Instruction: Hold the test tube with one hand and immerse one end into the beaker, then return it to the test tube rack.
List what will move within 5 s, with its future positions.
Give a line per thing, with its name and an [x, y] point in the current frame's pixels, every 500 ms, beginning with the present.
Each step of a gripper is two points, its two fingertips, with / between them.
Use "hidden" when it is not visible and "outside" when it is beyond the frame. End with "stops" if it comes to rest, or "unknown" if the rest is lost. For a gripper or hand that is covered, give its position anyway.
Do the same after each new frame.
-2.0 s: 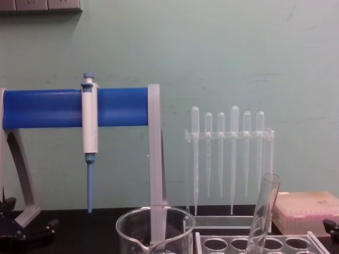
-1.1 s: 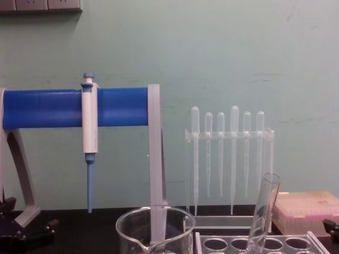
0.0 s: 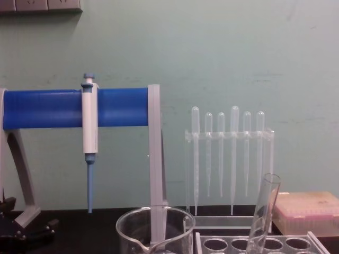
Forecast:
glass test tube with liquid: [258, 237] [258, 237] [258, 237] [258, 237] [258, 237] [258, 237] [257, 232] [257, 226] [256, 219] [252, 190] [249, 157]
robot's right gripper: outside outside outside [278, 225]/[292, 195] [248, 219]/[268, 190] [250, 215]/[267, 191] [256, 207]/[264, 196] [259, 205]/[264, 198] [256, 186]/[261, 180] [249, 150]/[253, 145] [245, 110]/[250, 106]

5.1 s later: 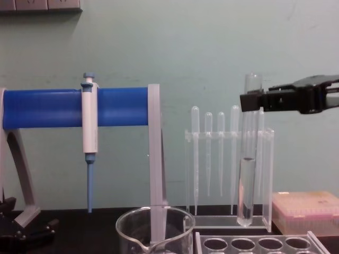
glass test tube with liquid: [249, 150] [252, 138] stops
robot's right gripper: [246, 105]/[251, 101] [250, 92]/[255, 88] stops

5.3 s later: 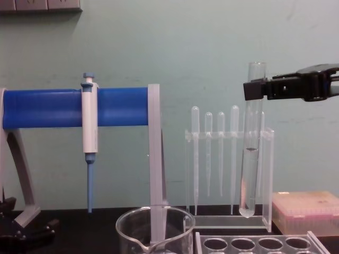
glass test tube with liquid: [252, 140] [252, 140] [252, 140] [252, 140] [215, 120] [165, 121] [161, 154] [159, 185] [161, 208] [161, 219] [160, 227]
robot's right gripper: [250, 94]/[254, 90] [250, 94]/[254, 90] [250, 94]/[254, 90] [250, 94]/[254, 90] [212, 70]/[217, 68] [161, 71]/[167, 69] [156, 105]/[162, 101] [154, 140]/[161, 136] [155, 164]/[162, 158] [153, 174]/[160, 167] [154, 190]/[161, 183]

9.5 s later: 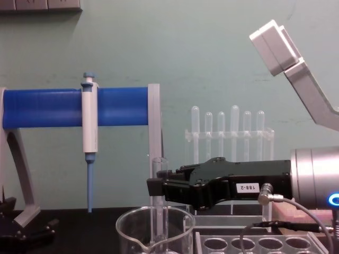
glass test tube with liquid: [160, 228] [160, 228] [160, 228] [160, 228] [160, 228] [160, 228] [160, 227] [160, 188] [179, 124] [231, 137] [262, 165]
robot's right gripper: [153, 187]/[160, 180] [153, 187]/[160, 180] [153, 187]/[160, 180] [153, 187]/[160, 180] [153, 187]/[160, 180] [153, 187]/[160, 180] [153, 187]/[160, 180] [155, 146]/[162, 141] [171, 74]/[178, 72] [249, 78]/[253, 75] [264, 121]/[269, 116]

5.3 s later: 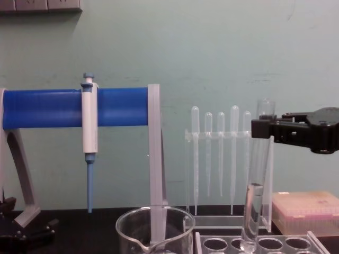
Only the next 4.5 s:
glass test tube with liquid: [257, 176] [255, 192] [253, 208] [251, 217] [250, 223] [248, 228] [246, 234] stops
robot's right gripper: [256, 130]/[261, 126] [248, 148]/[253, 142] [247, 169]/[252, 163] [245, 184]/[251, 177] [245, 188]/[251, 182] [238, 192]/[254, 175] [238, 150]/[262, 132] [259, 111]/[292, 103] [296, 160]/outside [293, 179]/[336, 169]

